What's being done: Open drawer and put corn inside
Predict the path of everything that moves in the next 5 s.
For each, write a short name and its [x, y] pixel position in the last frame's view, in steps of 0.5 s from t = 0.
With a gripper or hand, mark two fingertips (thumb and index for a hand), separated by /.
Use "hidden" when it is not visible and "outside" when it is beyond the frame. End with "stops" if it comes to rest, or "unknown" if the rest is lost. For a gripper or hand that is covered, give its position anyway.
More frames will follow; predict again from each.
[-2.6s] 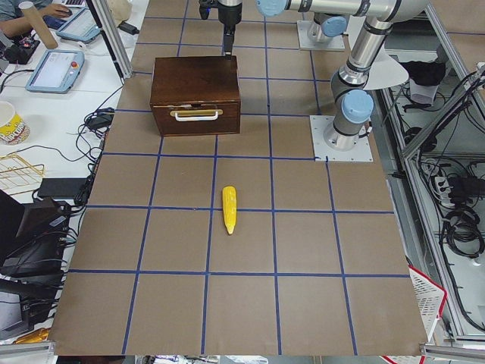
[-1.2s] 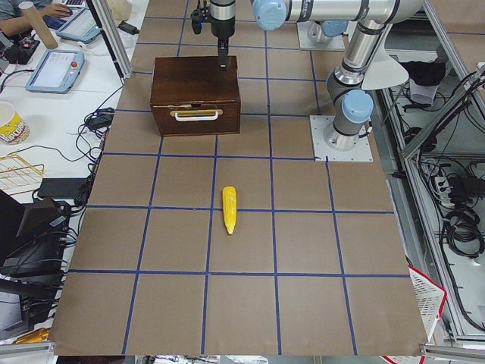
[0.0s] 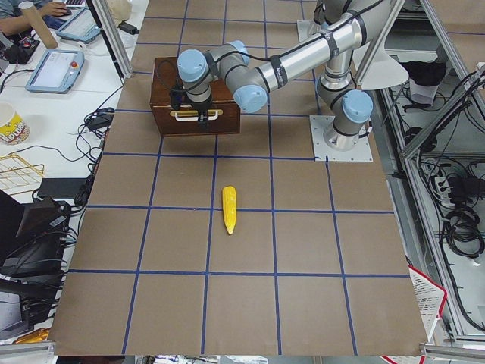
human hand: [62, 5]/[69, 8] outside outside outside [59, 20]/[67, 21] [63, 10]/[70, 11] [65, 8]/[72, 9] stops
robot's left gripper: [206, 129]/[207, 108] [203, 135]/[201, 115] [201, 135]/[200, 115] [201, 136]/[201, 115] [200, 136]/[200, 115] [200, 138]/[200, 117] [201, 139]/[201, 118] [201, 140]/[201, 119] [201, 142]/[201, 122] [201, 145]/[201, 125] [200, 146]/[201, 126]

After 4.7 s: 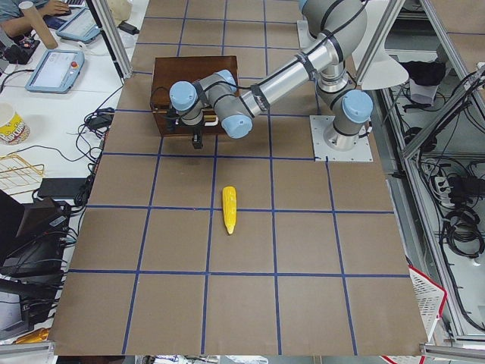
wooden drawer with white handle: [196, 114] [196, 115] [196, 117] [197, 119] [197, 121] [197, 123] [197, 125] [197, 125] [197, 126] [197, 128] [197, 130]
robot's left gripper: [201, 146]/[201, 126] [200, 147]/[200, 127] [201, 151]/[200, 131] [201, 153]/[200, 133] [202, 157]/[201, 137] [203, 162]/[202, 141] [204, 164]/[202, 143] [204, 164]/[202, 144] [203, 165]/[202, 144] [204, 168]/[202, 147] [205, 169]/[203, 148]

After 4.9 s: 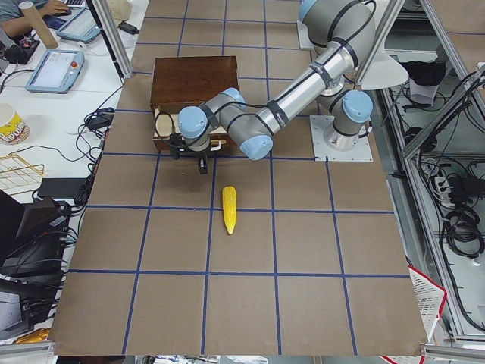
robot's left gripper: [205, 170]/[203, 148] [206, 167]/[209, 146] [217, 182]/[230, 163] [225, 199]/[245, 187] [221, 200]/[243, 193] [219, 200]/[242, 196] [219, 203]/[241, 200] [218, 205]/[240, 202] [221, 206]/[236, 204] [225, 206]/[232, 205] [224, 205]/[230, 204]

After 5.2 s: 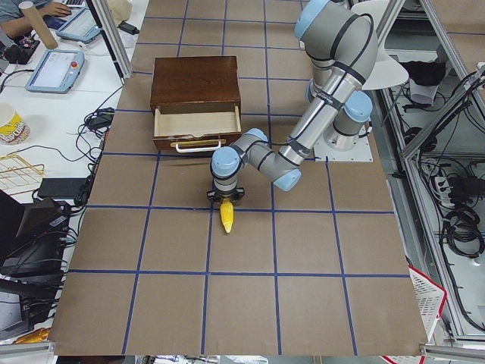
yellow corn cob: [227, 208] [224, 202] [218, 181] [211, 157] [204, 137] [197, 117] [196, 116] [197, 119] [196, 123] [194, 128] [194, 129]
robot's left gripper: [223, 204]/[229, 203] [219, 198]/[225, 197] [211, 180]/[218, 178] [200, 151]/[205, 147] [193, 128]/[196, 123] [192, 121]/[192, 115] [192, 122]/[191, 117] [193, 127]/[192, 121] [191, 129]/[190, 123] [190, 132]/[189, 116] [190, 124]/[189, 108]

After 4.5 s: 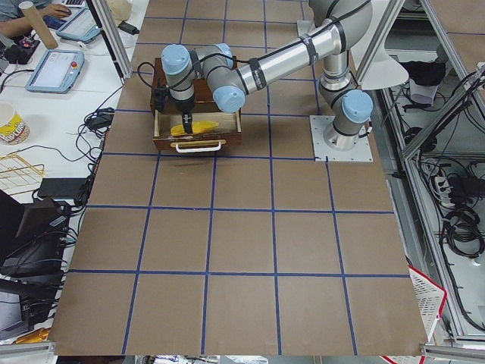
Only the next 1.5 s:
robot's left gripper: [190, 132]/[189, 116] [190, 123]/[189, 107] [199, 84]/[200, 68] [219, 53]/[222, 38]

